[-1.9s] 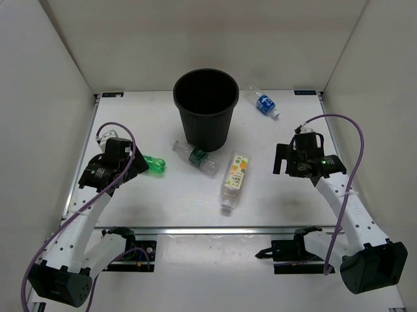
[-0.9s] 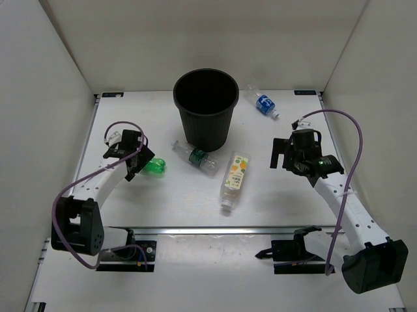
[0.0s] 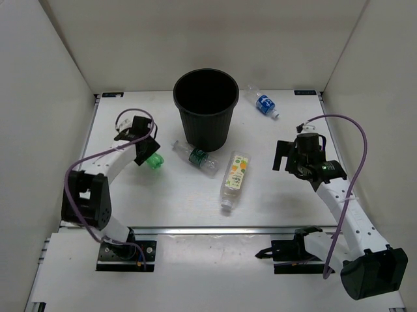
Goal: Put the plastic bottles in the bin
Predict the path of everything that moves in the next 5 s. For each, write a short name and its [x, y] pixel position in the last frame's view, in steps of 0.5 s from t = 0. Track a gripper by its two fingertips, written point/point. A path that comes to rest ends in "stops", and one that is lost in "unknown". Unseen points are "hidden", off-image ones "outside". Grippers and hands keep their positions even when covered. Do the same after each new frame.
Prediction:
green plastic bottle: [146, 152] [187, 60] [203, 97] hidden hidden hidden hidden hidden hidden hidden hidden
clear bottle with yellow label: [235, 180] [235, 180] [235, 180] [235, 180] [236, 182] [245, 178] [243, 98] [217, 65] [203, 106] [201, 111] [201, 111]
robot's left gripper: [144, 159]/[155, 150] [176, 47]/[194, 41] [200, 72]/[223, 70] [118, 109]/[141, 98] [133, 169]/[153, 159] [134, 170]/[154, 159] [139, 181]/[157, 170] [143, 184]/[161, 173] [143, 184]/[162, 172] [155, 172]/[170, 158] [169, 160]/[182, 145]
robot's right gripper: [276, 163]/[301, 166] [264, 164]/[288, 166] [240, 159]/[263, 161] [233, 164]/[256, 167] [228, 166]/[251, 169] [237, 167]/[256, 170] [237, 86]/[261, 84] [206, 52]/[229, 48] [206, 57]/[233, 52] [246, 100]/[273, 98] [282, 117]/[309, 122]

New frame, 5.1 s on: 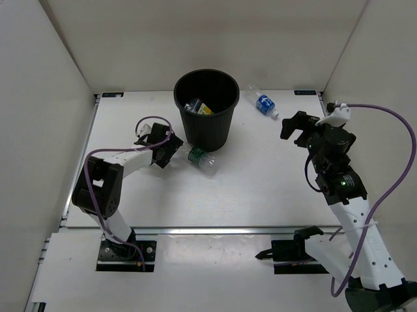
clear bottle with green label: [197, 156] [193, 157] [186, 159] [172, 158] [168, 122] [208, 91] [204, 99] stops
clear bottle with blue label: [262, 101] [262, 101] [262, 101] [262, 101] [262, 101] [262, 101] [262, 101] [262, 101] [262, 101] [251, 103] [254, 89]
robot's left gripper: [168, 160]/[180, 144] [172, 154]/[182, 139] [177, 150]/[183, 141] [158, 148]/[165, 141] [133, 73]/[142, 64] [174, 54]/[195, 42] [157, 82]/[178, 73] [124, 151]/[142, 137] [124, 165]/[140, 149] [121, 164]/[136, 148] [118, 161]/[135, 145]
robot's right gripper: [285, 119]/[312, 125] [289, 121]/[315, 128] [291, 121]/[316, 129] [291, 124]/[316, 132] [286, 137]/[310, 144] [287, 136]/[311, 144] [285, 117]/[308, 118] [275, 96]/[294, 92] [261, 100]/[276, 96] [249, 105]/[258, 103] [252, 100]/[262, 98]

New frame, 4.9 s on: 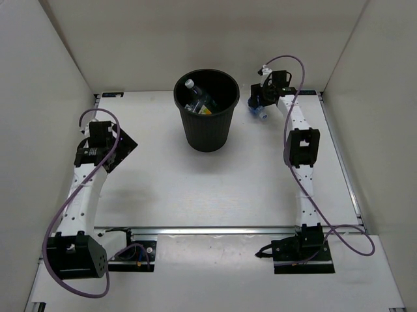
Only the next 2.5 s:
clear bottle with blue label: [253, 103] [257, 46] [208, 45] [205, 92] [208, 109] [208, 109]
robot's left gripper: [117, 162]/[134, 146] [121, 161]/[137, 146] [127, 162]/[144, 148] [126, 169]/[144, 156] [130, 167]/[148, 155] [126, 162]/[145, 151]
robot's right gripper: [251, 105]/[261, 102] [258, 55]/[271, 50] [207, 51]/[216, 44] [204, 67]/[221, 61] [276, 111]/[301, 115] [288, 166]/[313, 171]

